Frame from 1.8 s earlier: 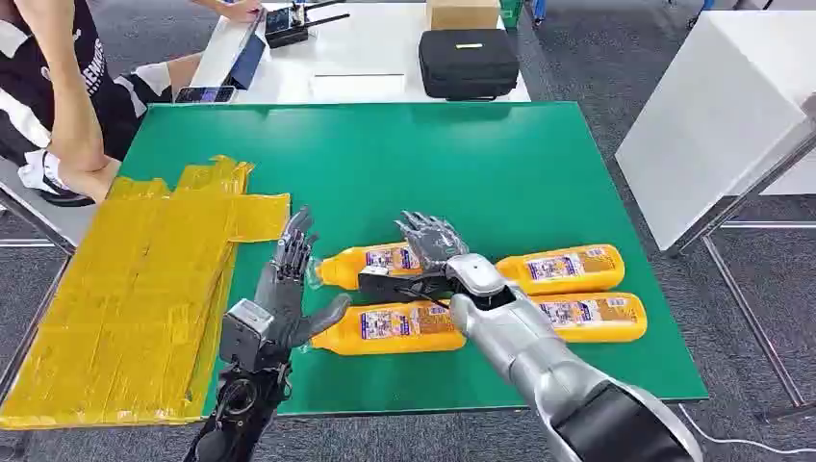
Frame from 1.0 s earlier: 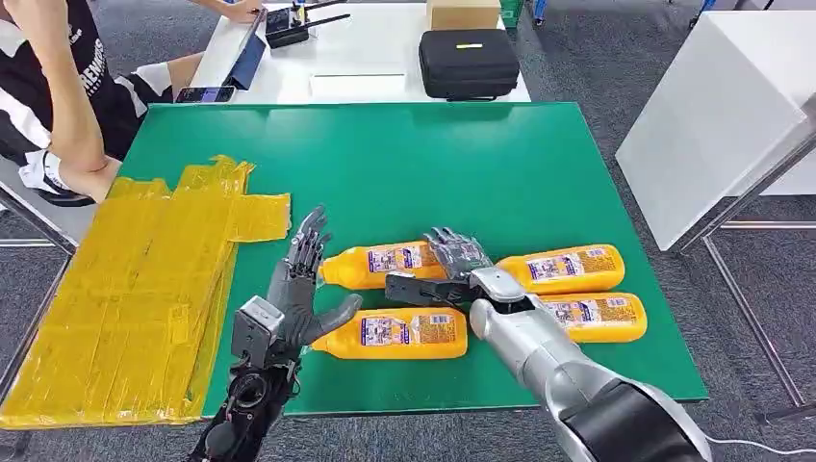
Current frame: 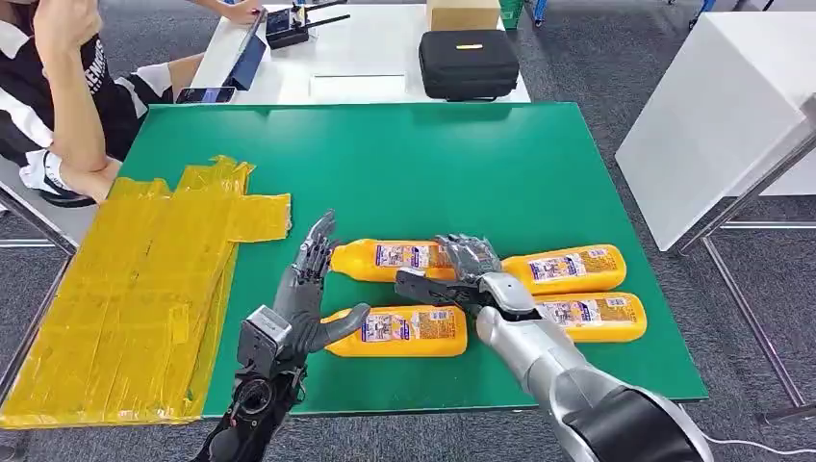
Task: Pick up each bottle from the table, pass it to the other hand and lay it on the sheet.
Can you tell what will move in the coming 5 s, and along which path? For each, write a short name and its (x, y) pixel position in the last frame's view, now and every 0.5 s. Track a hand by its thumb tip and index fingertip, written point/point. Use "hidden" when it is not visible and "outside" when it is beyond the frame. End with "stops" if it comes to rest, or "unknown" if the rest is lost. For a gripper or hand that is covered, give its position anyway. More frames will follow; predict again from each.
orange detergent bottle: (400, 260) (447, 195) (451, 166) (381, 209) (329, 250) (332, 254) (331, 257) (245, 214) (160, 186) (163, 253) (170, 256)
left robot hand: (367, 306)/(330, 216) (374, 303)/(335, 205) (378, 299)/(339, 194) (377, 296)/(332, 204) (374, 297)/(319, 231) (375, 297)/(322, 234) (373, 296)/(321, 237) (282, 244)/(237, 182) (195, 208)/(161, 146) (205, 275)/(187, 222) (209, 277)/(189, 223)
right robot hand: (431, 281)/(439, 239) (452, 245)/(486, 204) (439, 240)/(486, 198) (380, 290)/(414, 236) (349, 329)/(366, 259) (348, 330)/(368, 262) (345, 328)/(364, 255) (362, 315)/(395, 231) (381, 300)/(429, 209) (387, 301)/(431, 211) (387, 319)/(410, 234)
human hand on the left: (77, 6)/(97, 4) outside outside outside outside (54, 5)/(74, 4) (64, 6)/(84, 7) (66, 6)/(87, 8) (65, 6)/(85, 8) (57, 4)/(77, 3) (57, 4)/(77, 3)

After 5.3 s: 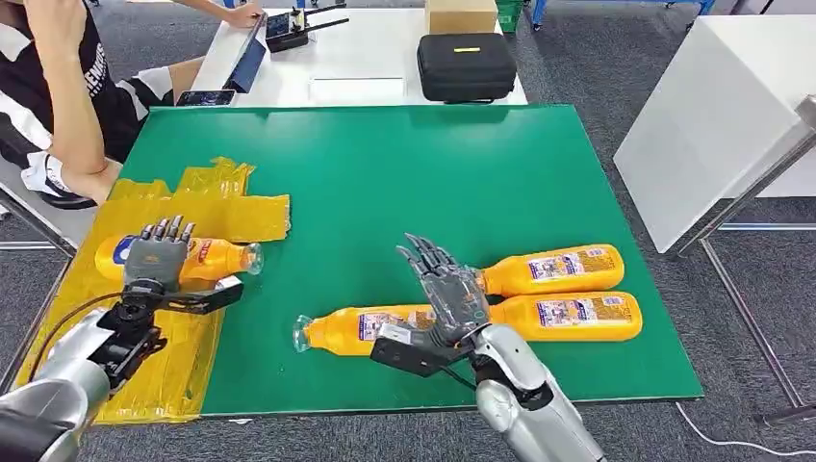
orange detergent bottle: (175, 258) (178, 265) (181, 272) (181, 271) (181, 271) (181, 271) (181, 271) (181, 271) (181, 271) (190, 251) (230, 145)
orange detergent bottle: (384, 332) (382, 324) (380, 315) (396, 282) (413, 249) (471, 223) (411, 241) (356, 262) (344, 268) (342, 267) (330, 260)
left robot hand: (212, 278)/(190, 223) (235, 260)/(212, 192) (259, 243)/(235, 161) (288, 241)/(249, 161) (316, 240)/(263, 161) (335, 262)/(300, 181) (366, 297)/(353, 209) (377, 306)/(371, 214) (372, 300)/(363, 216) (369, 297)/(357, 243) (359, 288)/(342, 233)
right robot hand: (386, 329)/(398, 248) (390, 335)/(393, 265) (393, 341)/(388, 283) (404, 320)/(413, 264) (416, 299)/(439, 245) (444, 272)/(493, 239) (403, 296)/(438, 245) (363, 323)/(384, 255) (347, 325)/(373, 263) (344, 325)/(370, 263) (350, 322)/(379, 256)
human hand on the left: (57, 4)/(77, 3) (67, 6)/(87, 6) (77, 8)/(98, 10) outside outside outside outside (5, 38)/(15, 21) (45, 58)/(70, 55) (186, 219)/(180, 248) (204, 130)/(221, 168)

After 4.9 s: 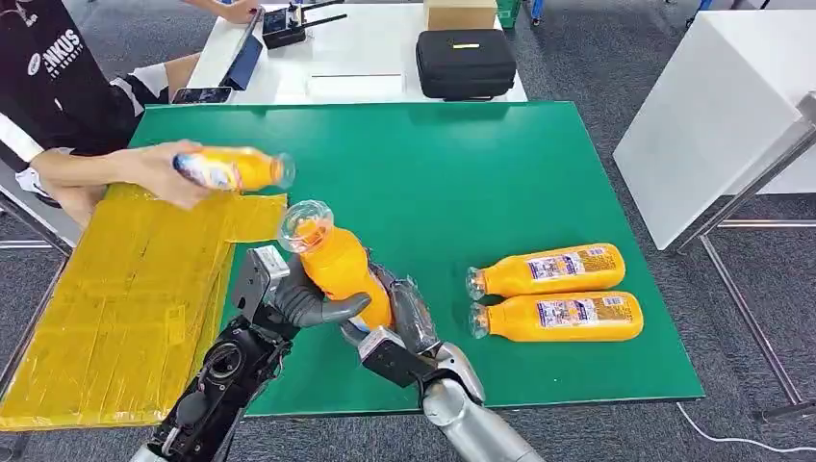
orange detergent bottle: (227, 168) (243, 51) (252, 73) (254, 77) (254, 77) (254, 77) (254, 77) (255, 76) stops
orange detergent bottle: (342, 267) (283, 235) (192, 211) (176, 218) (211, 226) (249, 225) (286, 224) (310, 223) (313, 222) (315, 221) (296, 199)
left robot hand: (369, 297)/(357, 243) (319, 253)/(283, 197) (231, 239)/(196, 177) (220, 239)/(194, 175) (236, 243)/(211, 172) (242, 237)/(212, 173) (249, 232)/(212, 173) (248, 231)/(215, 176) (237, 238)/(219, 183) (245, 243)/(223, 186) (272, 245)/(225, 181)
right robot hand: (344, 325)/(370, 263) (372, 306)/(417, 228) (456, 273)/(539, 207) (477, 262)/(560, 199) (476, 262)/(550, 197) (476, 263)/(549, 198) (477, 265)/(548, 200) (492, 266)/(546, 200) (529, 266)/(544, 199) (562, 267)/(556, 196) (570, 279)/(580, 215)
human hand on the left: (200, 145)/(212, 189) (219, 70)/(259, 87) (234, 88)/(266, 102) (233, 94)/(262, 114) (223, 104)/(247, 129) (213, 117)/(234, 139) (203, 130)/(221, 149) (205, 138)/(220, 154) (224, 140)/(239, 154) (251, 161)/(279, 178) (262, 158)/(280, 170)

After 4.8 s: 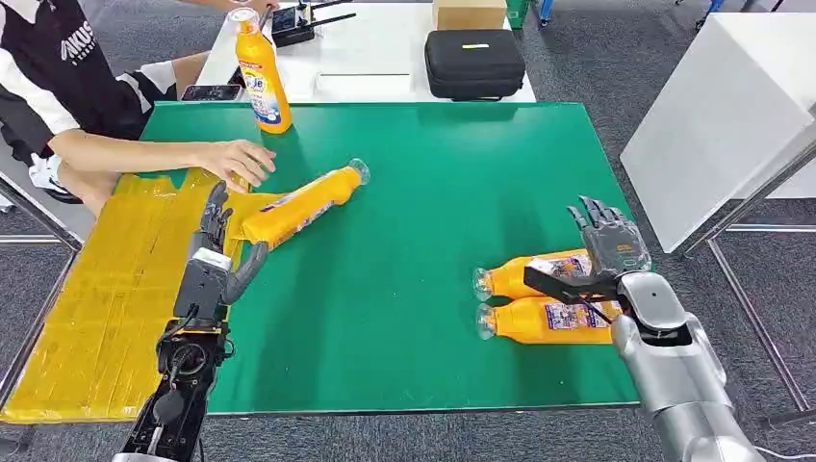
orange detergent bottle: (303, 207) (286, 188) (234, 133) (233, 108) (243, 99) stops
orange detergent bottle: (558, 273) (558, 265) (558, 265) (545, 269) (538, 270) (540, 268) (509, 255) (457, 235) (405, 215) (374, 213) (359, 224)
left robot hand: (264, 244)/(222, 182) (283, 248)/(231, 180) (288, 243)/(235, 176) (300, 245)/(248, 177) (305, 245)/(254, 176) (306, 241)/(257, 173) (322, 246)/(275, 171) (346, 256)/(305, 170) (370, 265)/(335, 170) (379, 270)/(349, 175) (376, 272)/(353, 184)
right robot hand: (565, 274)/(570, 207) (579, 287)/(594, 228) (580, 287)/(593, 236) (557, 291)/(562, 233) (546, 291)/(546, 237) (552, 289)/(552, 244) (520, 286)/(528, 241) (461, 283)/(481, 234) (401, 281)/(434, 227) (368, 285)/(407, 230) (353, 293)/(394, 238)
human hand on the left: (259, 152)/(275, 156) (268, 168)/(287, 193) (234, 137)/(264, 155) (225, 113)/(261, 129) (230, 105)/(267, 119) (231, 111)/(262, 128) (231, 116)/(256, 135) (234, 120)/(256, 135) (237, 124)/(256, 136) (197, 103)/(212, 108) (128, 65)/(138, 61)

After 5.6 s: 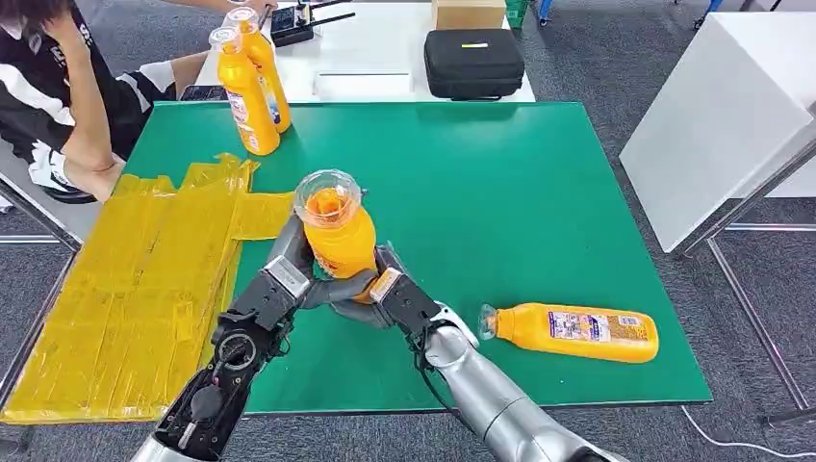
orange detergent bottle: (340, 236) (334, 235) (300, 215) (265, 186) (216, 202) (199, 214) (188, 222) (213, 212) (230, 181) (245, 154) (249, 152)
left robot hand: (374, 274)/(357, 194) (368, 270)/(343, 198) (331, 244)/(287, 186) (296, 219)/(250, 157) (259, 219)/(250, 163) (237, 231)/(227, 183) (224, 239)/(213, 195) (229, 225)/(210, 171) (233, 219)/(209, 164) (253, 232)/(228, 168) (300, 245)/(271, 177)
right robot hand: (334, 304)/(377, 248) (330, 302)/(373, 245) (362, 276)/(412, 189) (394, 265)/(460, 167) (408, 254)/(487, 157) (417, 252)/(497, 156) (422, 251)/(502, 156) (424, 250)/(502, 158) (426, 250)/(501, 159) (453, 262)/(508, 174) (564, 305)/(558, 231)
human hand on the left: (45, 20)/(48, 4) (31, 19)/(30, 3) (16, 18)/(5, 29) (8, 13)/(0, 4) (6, 15)/(0, 8) (9, 18)/(0, 26) (10, 22)/(0, 38) (10, 25)/(0, 38) (48, 10)/(64, 16) (170, 83)/(186, 79) (230, 127)/(234, 157)

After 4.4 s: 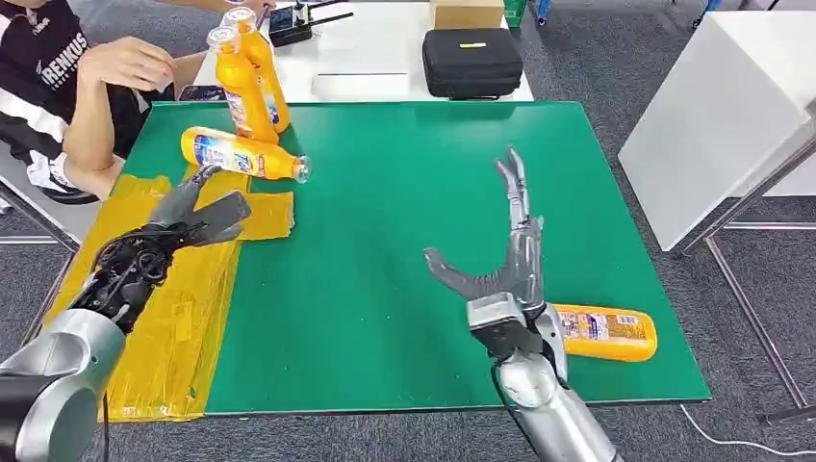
orange detergent bottle: (243, 154) (249, 152) (251, 153) (252, 153) (234, 132) (220, 115) (224, 117) (219, 113) (199, 94) (207, 77) (217, 68)
left robot hand: (242, 228)/(218, 166) (298, 245)/(269, 177) (305, 244)/(277, 174) (311, 243)/(284, 170) (316, 240)/(289, 168) (319, 242)/(292, 169) (314, 254)/(286, 183) (310, 251)/(280, 181) (309, 249)/(279, 179) stops
right robot hand: (427, 251)/(497, 161) (558, 304)/(552, 228) (586, 311)/(584, 242) (615, 319)/(616, 255) (599, 312)/(598, 250) (577, 306)/(576, 239) (533, 310)/(539, 215) (524, 328)/(525, 237) (545, 344)/(547, 269) (554, 341)/(564, 276) (556, 336)/(573, 277)
human hand on the left: (156, 71)/(175, 60) (229, 128)/(233, 156) (233, 127)/(237, 161) (236, 126)/(241, 167) (217, 119)/(236, 148) (202, 112)/(233, 133) (207, 112)/(238, 134) (200, 107)/(233, 130) (185, 92)/(219, 104) (192, 73)/(221, 86) (200, 61)/(226, 77)

